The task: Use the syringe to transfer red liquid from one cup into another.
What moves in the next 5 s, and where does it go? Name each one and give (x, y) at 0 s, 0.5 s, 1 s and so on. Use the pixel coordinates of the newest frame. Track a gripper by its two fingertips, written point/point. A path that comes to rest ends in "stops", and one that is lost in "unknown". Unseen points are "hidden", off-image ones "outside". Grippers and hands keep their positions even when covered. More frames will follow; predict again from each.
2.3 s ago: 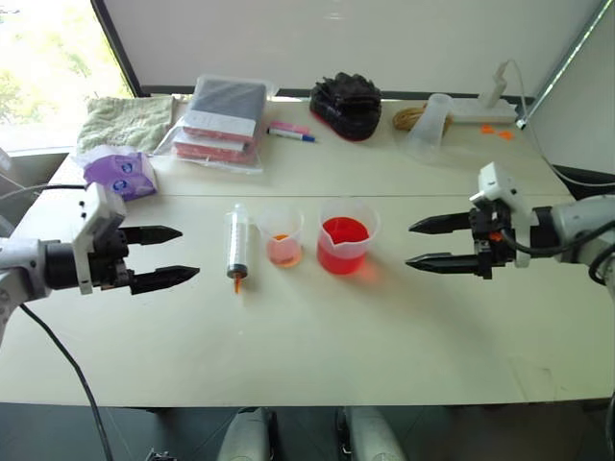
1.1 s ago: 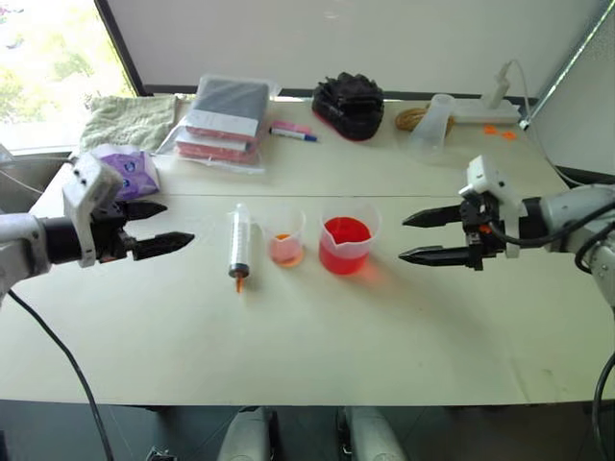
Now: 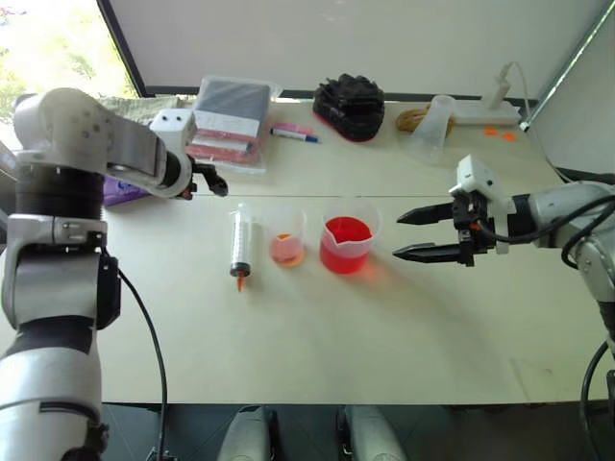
clear syringe with orange tip: (239, 244) (239, 244) (239, 244) (239, 244) (233, 239) (225, 235) (225, 117) (289, 43) (384, 80) (376, 160) (363, 188)
left gripper: (187, 192)/(225, 195) (196, 209)/(236, 211) (202, 230)/(245, 228) (208, 244)/(251, 240) (215, 248)/(245, 246) (214, 248)/(237, 247) (216, 128)/(242, 121) (286, 49)/(314, 36) (389, 82)/(413, 76) (380, 165)/(394, 176) (367, 188)/(379, 204)
right gripper: (396, 221)/(392, 254) (396, 222)/(391, 254) (396, 223)/(391, 255) (395, 223)/(390, 255) (396, 222)/(389, 253) (395, 221)/(388, 252) (395, 218)/(387, 250) (401, 218)/(390, 250) (410, 218)/(395, 249) (411, 200)/(392, 230) (409, 161)/(387, 184)

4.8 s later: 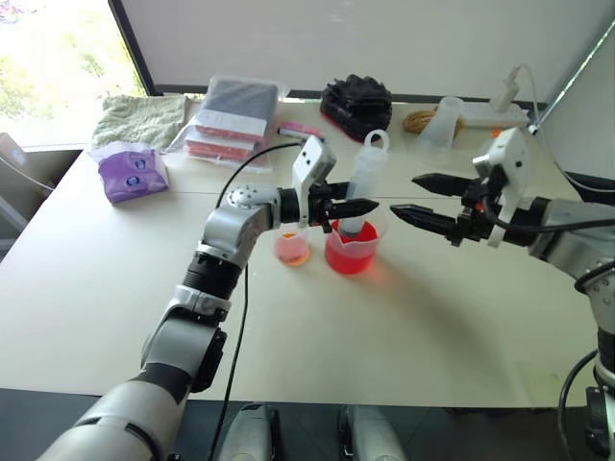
clear syringe with orange tip: (363, 187) (363, 189) (363, 189) (362, 189) (349, 179) (347, 162) (349, 160) (352, 158) (358, 163) (364, 168) (375, 179)
left gripper: (367, 187)/(379, 204) (367, 188)/(380, 205) (367, 187)/(380, 204) (364, 188)/(377, 205) (353, 177)/(366, 193) (348, 166)/(362, 181) (350, 167)/(365, 182) (353, 167)/(368, 182) (359, 172)/(375, 188) (366, 179)/(382, 195) (377, 189)/(390, 206)
right gripper: (411, 180)/(389, 207) (406, 134)/(384, 149) (391, 141)/(365, 153) (380, 143)/(371, 148) (364, 130)/(357, 134) (366, 106)/(359, 109) (370, 97)/(363, 100) (373, 91)/(366, 94) (374, 94)/(365, 98) (380, 97)/(366, 104) (406, 98)/(377, 113)

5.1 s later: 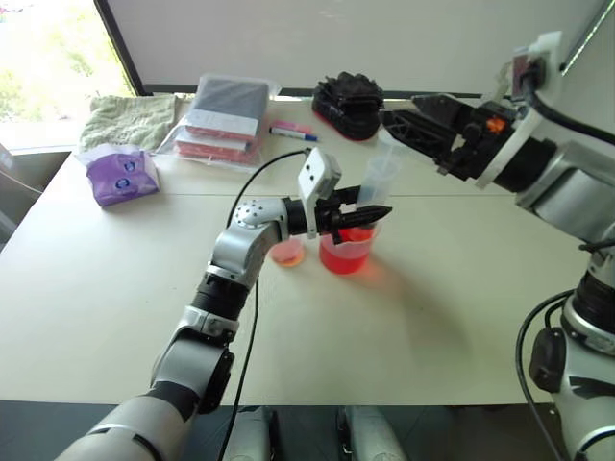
clear syringe with orange tip: (378, 181) (366, 173) (349, 116) (308, 120) (274, 140) (277, 151) (281, 161) (282, 165) (284, 169) (286, 172) (286, 175)
left gripper: (379, 191)/(392, 208) (367, 183)/(381, 200) (352, 134)/(372, 145) (311, 137)/(332, 148) (276, 156)/(296, 168) (280, 163)/(299, 176) (284, 171)/(301, 184) (284, 175)/(301, 187) (286, 177)/(303, 189) stops
right gripper: (411, 98)/(380, 115) (444, 116)/(426, 120) (433, 153)/(414, 156) (406, 146)/(385, 152) (381, 126)/(359, 135) (350, 113)/(328, 122) (319, 100)/(297, 108) (307, 97)/(275, 110) (292, 101)/(271, 110) (283, 106)/(273, 111) (283, 115)/(273, 119)

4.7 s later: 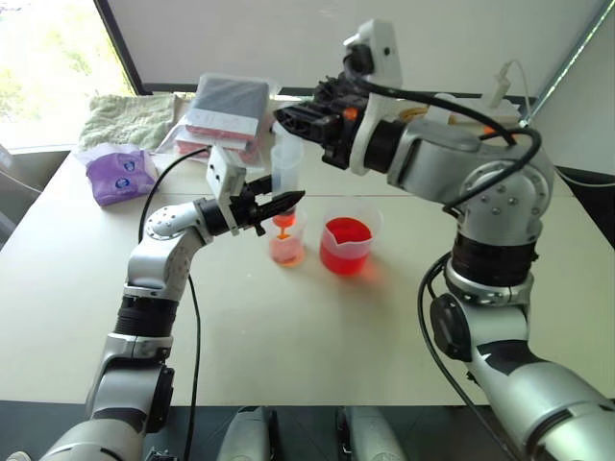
clear syringe with orange tip: (286, 173) (286, 177) (285, 181) (284, 181) (285, 180) (279, 172) (245, 162) (211, 152) (222, 215) (234, 232) (245, 237)
left gripper: (288, 179)/(306, 192) (288, 179)/(305, 193) (287, 180)/(305, 193) (287, 180)/(305, 193) (288, 178)/(305, 191) (281, 171)/(300, 181) (245, 159)/(266, 164) (209, 148)/(233, 147) (219, 209)/(240, 208) (228, 230)/(248, 225) (236, 238)/(256, 228)
right gripper: (283, 108)/(273, 112) (283, 119)/(274, 124) (285, 135)/(275, 139) (285, 139)/(276, 142) (301, 134)/(264, 153) (314, 137)/(278, 153) (335, 134)/(301, 148) (355, 131)/(323, 142) (351, 136)/(319, 147) (353, 138)/(320, 149) (357, 139)/(323, 151)

